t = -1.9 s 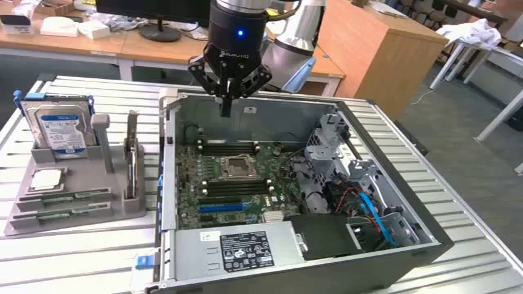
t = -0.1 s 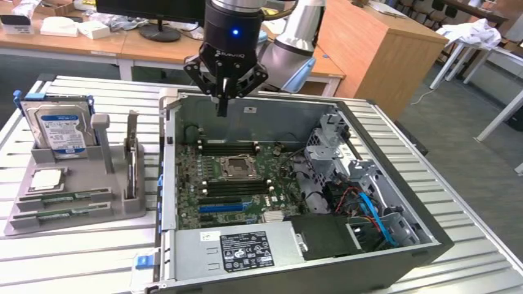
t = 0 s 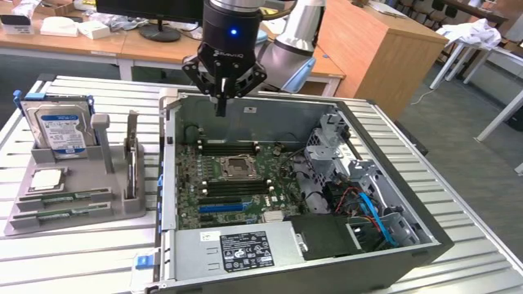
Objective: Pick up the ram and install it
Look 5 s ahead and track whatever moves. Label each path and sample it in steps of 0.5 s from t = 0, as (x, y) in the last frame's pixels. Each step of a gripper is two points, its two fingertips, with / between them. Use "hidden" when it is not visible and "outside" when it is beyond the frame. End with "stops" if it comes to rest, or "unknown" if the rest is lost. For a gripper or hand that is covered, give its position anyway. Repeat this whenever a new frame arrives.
gripper: (220, 113)/(220, 113) (209, 113)/(209, 113) (205, 113)/(205, 113) (205, 113)/(204, 113) (192, 112)/(192, 112) (178, 112)/(178, 112) (163, 112)/(163, 112) (147, 112)/(147, 112) (129, 112)/(129, 112) (112, 112)/(112, 112) (95, 112)/(95, 112)

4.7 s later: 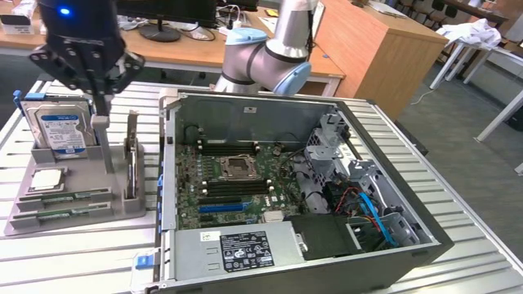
gripper: (105, 112)/(105, 112) (94, 112)/(94, 112) (94, 112)/(93, 112) (79, 112)/(79, 112) (61, 111)/(61, 111) (42, 110)/(42, 110) (29, 110)/(29, 110) (29, 110)/(29, 110) (40, 110)/(40, 110) (58, 111)/(58, 111) (76, 111)/(76, 111)

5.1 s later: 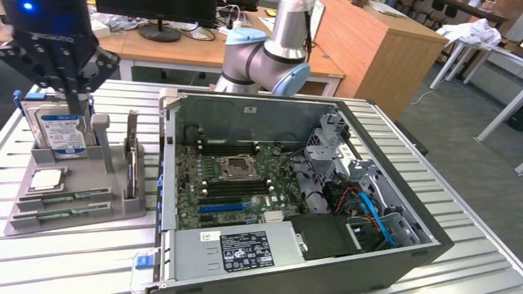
gripper: (78, 111)/(78, 111) (91, 110)/(90, 110) (104, 109)/(104, 109) (109, 97)/(109, 97) (112, 86)/(112, 86) (124, 84)/(124, 84) (142, 85)/(142, 85) (158, 86)/(158, 86) (172, 87)/(172, 87) (188, 88)/(188, 88) (203, 89)/(203, 89)

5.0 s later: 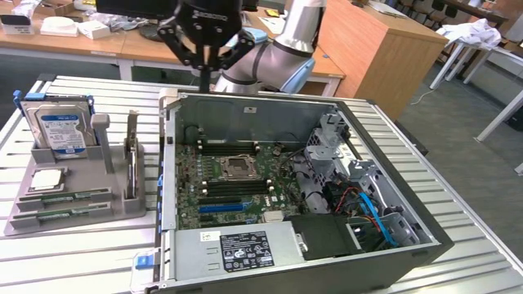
gripper: (203, 89)/(203, 89) (218, 90)/(218, 90) (232, 92)/(232, 92) (244, 93)/(244, 93) (252, 95)/(252, 95) (252, 95)/(252, 95) (240, 94)/(240, 94) (226, 95)/(226, 95) (212, 95)/(211, 95) (203, 95)/(203, 95) (203, 95)/(203, 95)

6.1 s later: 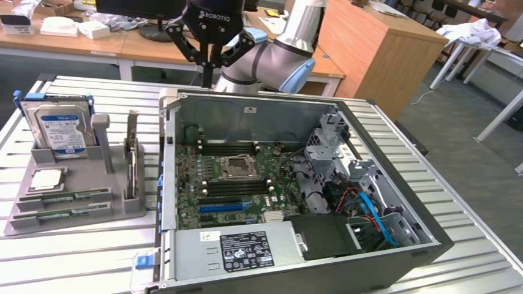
gripper: (206, 85)/(206, 85) (206, 85)/(206, 85) (207, 88)/(206, 88) (216, 89)/(216, 89) (229, 89)/(229, 89) (242, 90)/(242, 90) (254, 91)/(254, 91) (260, 93)/(260, 93) (265, 95)/(265, 95) (273, 97)/(273, 97) (285, 98)/(284, 98)

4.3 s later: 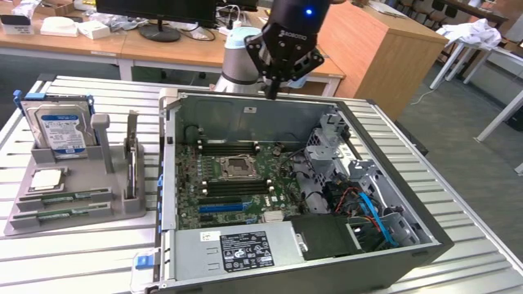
gripper: (269, 96)/(269, 96) (280, 98)/(280, 98) (292, 99)/(292, 99) (302, 100)/(302, 100) (300, 102)/(299, 102) (288, 102)/(288, 102) (276, 102)/(276, 102) (264, 102)/(264, 102) (251, 102)/(251, 102) (238, 102)/(238, 102) (225, 102)/(224, 102)

